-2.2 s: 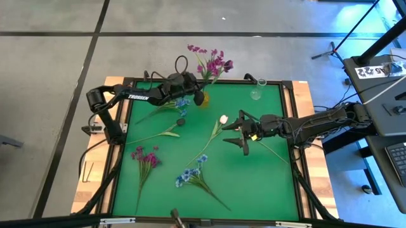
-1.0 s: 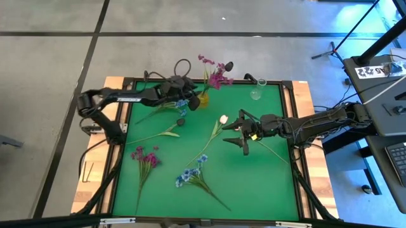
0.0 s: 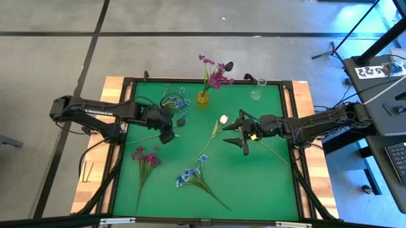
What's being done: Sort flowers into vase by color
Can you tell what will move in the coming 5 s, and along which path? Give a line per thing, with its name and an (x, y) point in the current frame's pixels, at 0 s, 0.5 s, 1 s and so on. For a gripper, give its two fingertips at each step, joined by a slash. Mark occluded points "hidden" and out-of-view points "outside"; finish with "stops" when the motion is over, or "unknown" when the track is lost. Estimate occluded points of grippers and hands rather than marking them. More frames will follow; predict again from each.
black tulip: (163, 132) (163, 132) (163, 132) (163, 132) (164, 130) (173, 122) (181, 114) (195, 106) (202, 108) (204, 109) (205, 110)
robot's left gripper: (169, 123)/(171, 128) (162, 126)/(165, 131) (160, 131)/(163, 136) (160, 132)/(163, 137) (161, 132)/(161, 132) (171, 124)/(171, 124) (185, 116)/(185, 116) (198, 110)/(198, 110) (204, 113)/(204, 113) (205, 115)/(205, 115) (205, 116)/(205, 116)
robot's right gripper: (223, 140)/(222, 130) (223, 140)/(223, 130) (223, 140)/(223, 130) (223, 140)/(223, 130) (223, 140)/(223, 130) (223, 140)/(223, 130) (223, 140)/(223, 131) (222, 135)/(222, 125) (219, 124)/(219, 114) (202, 131)/(202, 120) (202, 128)/(202, 125)

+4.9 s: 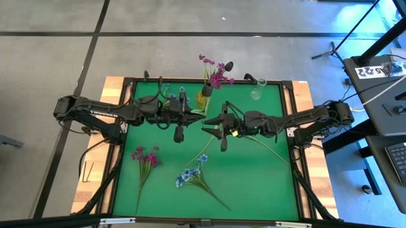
black tulip: (205, 110) (205, 110) (203, 106) (204, 97) (204, 87) (205, 79) (204, 81) (203, 82) (201, 86) (199, 93) (196, 100)
robot's left gripper: (205, 116)/(205, 116) (205, 117)/(205, 117) (202, 108)/(203, 112) (197, 102)/(199, 108) (196, 104)/(198, 110) (195, 106)/(197, 111) (195, 106)/(197, 112) (195, 106)/(197, 112) (194, 107)/(196, 112) (193, 108)/(195, 114) (185, 108)/(187, 114)
robot's right gripper: (202, 129)/(202, 124) (202, 126)/(202, 126) (203, 119)/(203, 119) (209, 98)/(209, 98) (207, 88)/(207, 88) (202, 87)/(202, 87) (202, 87)/(202, 87) (202, 90)/(202, 90) (202, 97)/(203, 95) (205, 101)/(209, 94) (210, 109)/(212, 101)

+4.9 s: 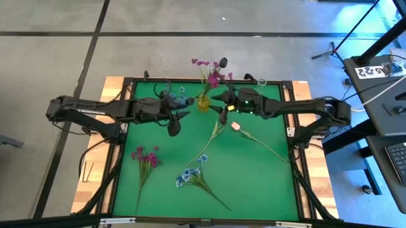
purple flower bunch: (144, 169) (144, 169) (144, 169) (144, 169) (144, 169) (141, 167) (143, 161) (160, 145) (178, 131) (195, 118) (206, 111)
robot's left gripper: (187, 107)/(189, 113) (173, 125)/(175, 130) (155, 146)/(158, 150) (142, 169)/(146, 173) (143, 173)/(148, 177) (136, 171)/(140, 174) (140, 164)/(140, 164) (159, 149)/(159, 149) (174, 134)/(174, 134) (194, 130)/(194, 130) (204, 123)/(204, 123)
robot's right gripper: (209, 107)/(212, 99) (214, 118)/(215, 109) (215, 119)/(217, 110) (215, 119)/(217, 110) (215, 121)/(216, 112) (215, 122)/(217, 113) (215, 122)/(217, 113) (215, 124)/(216, 115) (213, 137)/(212, 127) (205, 139)/(204, 129) (204, 138)/(202, 128)

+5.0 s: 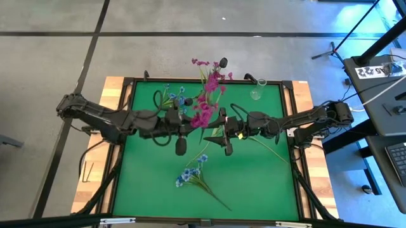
black tulip: (195, 100) (195, 100) (195, 100) (195, 100) (195, 100) (195, 100) (195, 100) (195, 100) (199, 100) (204, 102) (207, 103)
purple flower bunch: (206, 111) (208, 112) (208, 113) (211, 110) (222, 101) (232, 91) (224, 85) (213, 80) (209, 79) (207, 79) (204, 85)
robot's left gripper: (204, 122)/(204, 122) (208, 125)/(208, 125) (208, 125)/(208, 126) (200, 119)/(201, 124) (187, 114)/(189, 120) (188, 110)/(190, 116) (182, 109)/(184, 114) (182, 113)/(184, 118) stops
robot's right gripper: (204, 138)/(202, 128) (204, 136)/(203, 128) (203, 133)/(203, 132) (207, 126)/(207, 125) (216, 115)/(216, 115) (220, 103)/(220, 102) (215, 95)/(216, 95) (205, 94)/(206, 93) (207, 90)/(208, 90) (208, 92)/(208, 92) (207, 95)/(208, 92)

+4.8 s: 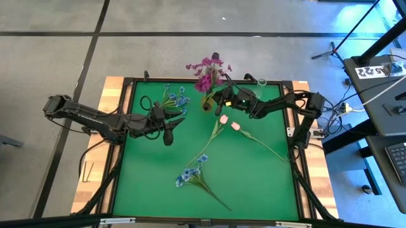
purple flower bunch: (206, 80) (202, 89) stops
robot's left gripper: (183, 114)/(185, 119) (183, 114)/(185, 119) (182, 115)/(184, 119) (181, 116)/(183, 121) (182, 119)/(184, 123) (189, 122)/(191, 127) (192, 125)/(193, 129) (195, 129)/(197, 133) stops
robot's right gripper: (208, 93)/(208, 93) (206, 98)/(209, 92) (211, 99)/(214, 91) (223, 110)/(225, 103) (232, 134)/(233, 127) (250, 138)/(254, 131) (256, 142)/(260, 135) (255, 142)/(259, 135) (255, 139)/(257, 136) (255, 138)/(255, 137) (248, 138)/(248, 137)

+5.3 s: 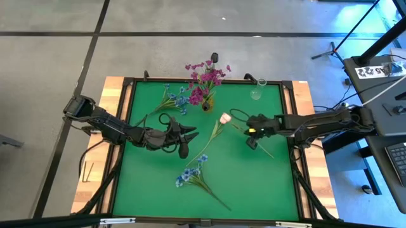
pink tulip: (244, 133) (246, 111) (254, 97) (259, 81) (267, 66) (273, 55) (267, 54) (271, 54) (269, 57) (264, 63) (259, 70)
robot's right gripper: (245, 133)/(245, 133) (247, 114)/(247, 114) (252, 99)/(252, 99) (260, 83)/(260, 83) (268, 65)/(269, 65) (271, 58)/(271, 58) (265, 57)/(265, 57) (271, 55)/(271, 55) (269, 57)/(269, 57) (267, 62)/(269, 60) (267, 67)/(274, 63)

